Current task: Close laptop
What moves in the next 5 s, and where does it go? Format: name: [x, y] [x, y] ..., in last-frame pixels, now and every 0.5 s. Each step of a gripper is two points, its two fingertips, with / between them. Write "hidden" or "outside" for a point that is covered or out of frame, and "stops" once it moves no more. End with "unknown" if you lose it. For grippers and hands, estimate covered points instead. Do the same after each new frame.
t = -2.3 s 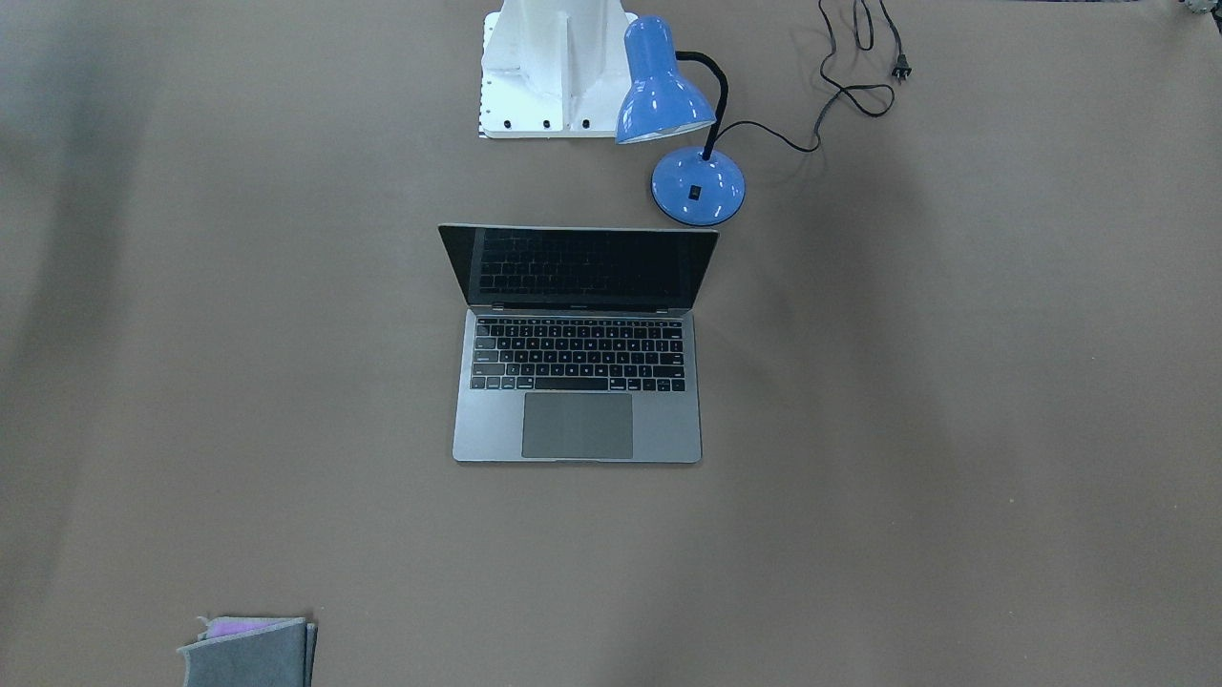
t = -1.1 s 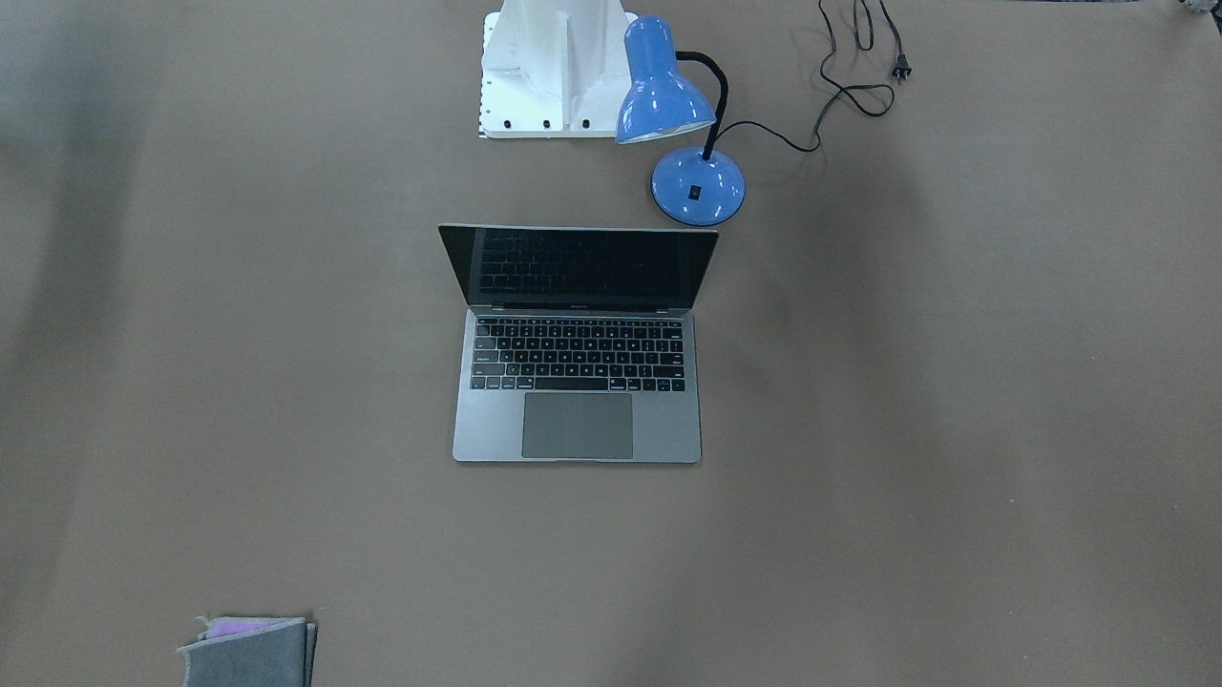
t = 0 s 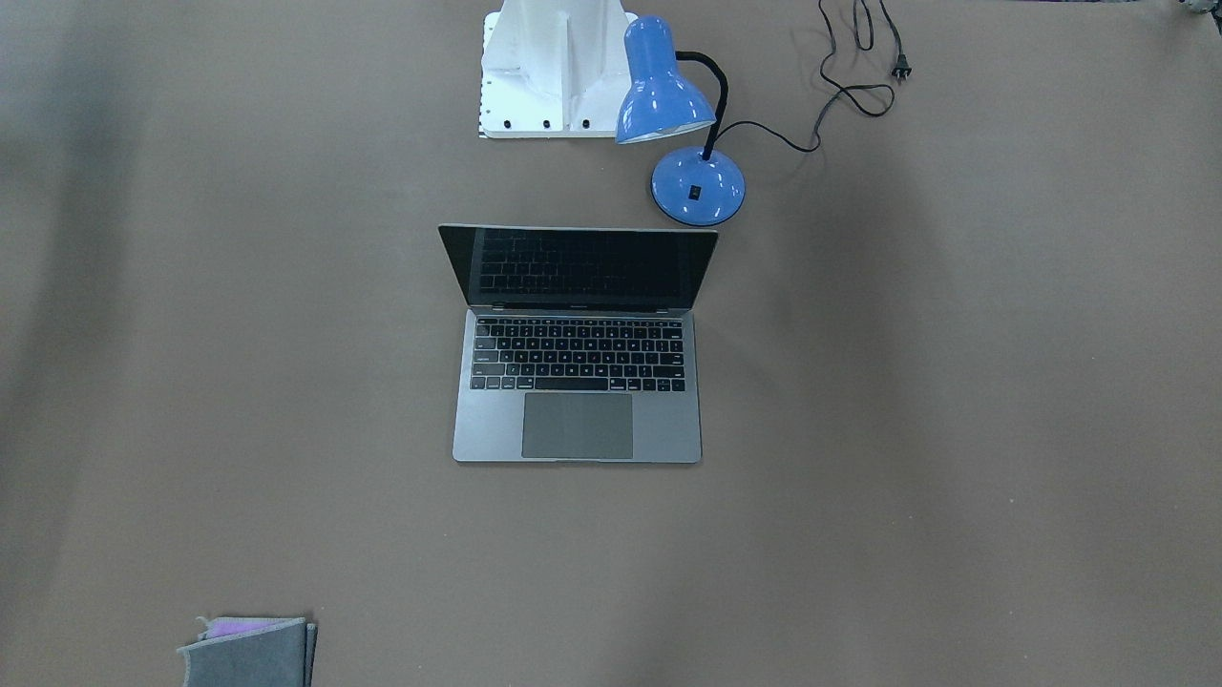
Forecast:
robot's left gripper: outside outside outside [1172, 251]/[1106, 208] [1036, 254]/[986, 217] [906, 223]/[905, 222] [807, 199]/[807, 199] [775, 195]/[775, 195] [739, 196]/[739, 196] [715, 194]/[715, 194] [700, 194]/[700, 194]
robot's right gripper: outside outside outside outside [89, 172]/[74, 176] [202, 164]/[202, 164] [315, 141]/[315, 141] [365, 140]/[365, 140] [416, 148]/[416, 148] [466, 166]/[466, 166] [475, 199]/[475, 199]

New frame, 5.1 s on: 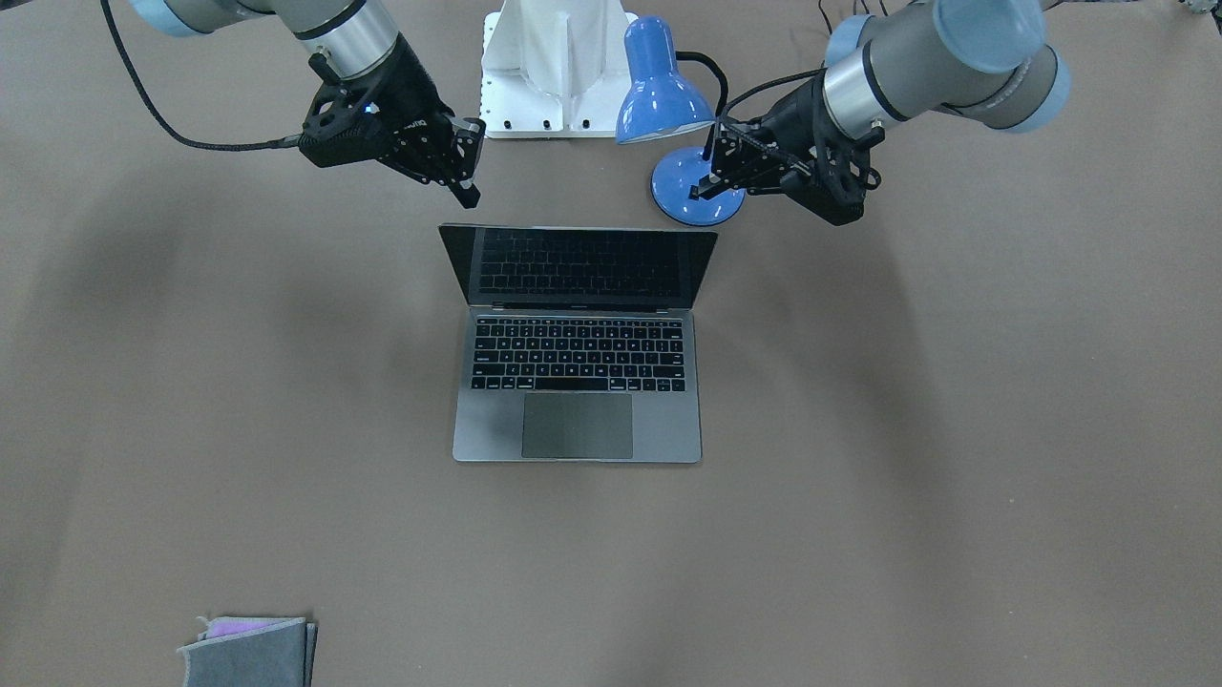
silver laptop: [577, 343] [577, 355] [577, 366] [577, 377] stops
robot's left gripper: [695, 195]/[695, 195] [681, 207]/[681, 207] [677, 220]/[677, 220] [688, 254]/[688, 254] [682, 295]/[682, 295] [677, 338]/[677, 338] [680, 390]/[680, 390] [684, 429]/[684, 429] [678, 446]/[678, 446] [681, 450]/[681, 450] [728, 428]/[728, 428]
robot's right gripper: [475, 205]/[475, 205] [479, 225]/[479, 225] [476, 248]/[476, 248] [471, 287]/[471, 287] [476, 322]/[476, 322] [475, 347]/[475, 347] [482, 371]/[482, 371] [489, 401]/[489, 401] [487, 424]/[487, 424] [483, 436]/[483, 436] [396, 457]/[396, 457]

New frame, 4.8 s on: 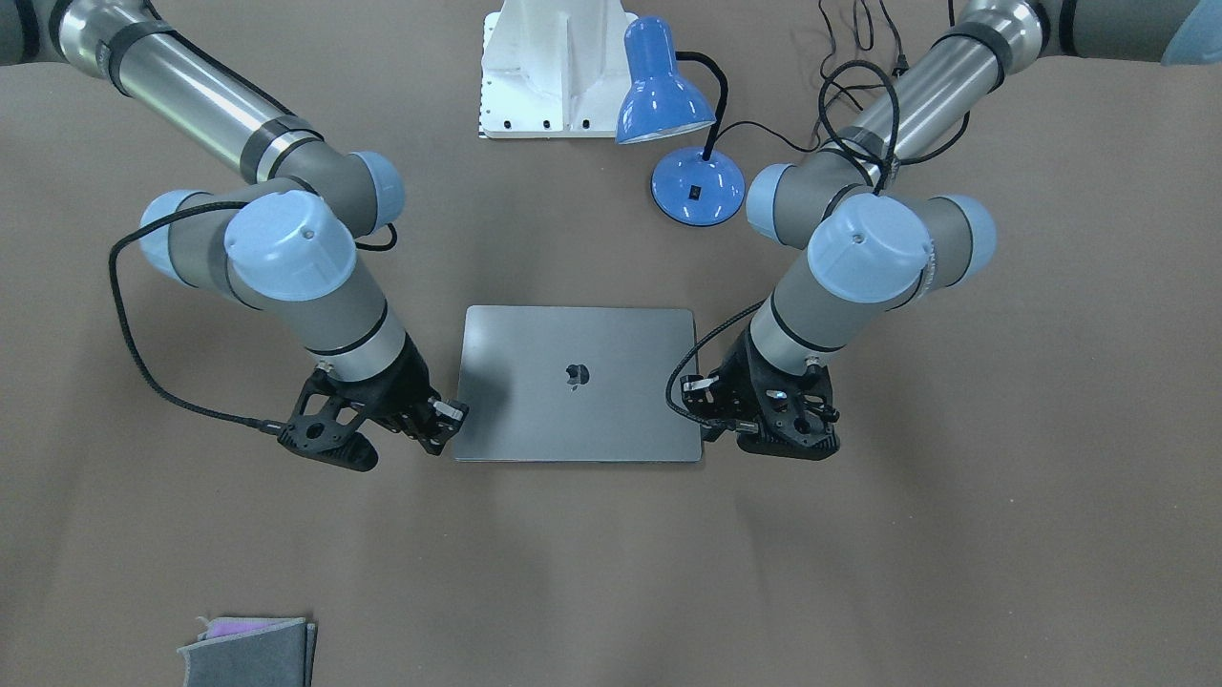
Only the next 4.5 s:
robot's left gripper: [698, 441]/[698, 441] [812, 394]/[810, 394] [1022, 361]/[959, 339] [1211, 314]/[1128, 288] outside outside outside stops
robot's right gripper: [443, 452]/[443, 452] [292, 476]/[290, 475] [123, 473]/[64, 473] outside outside outside outside outside stops

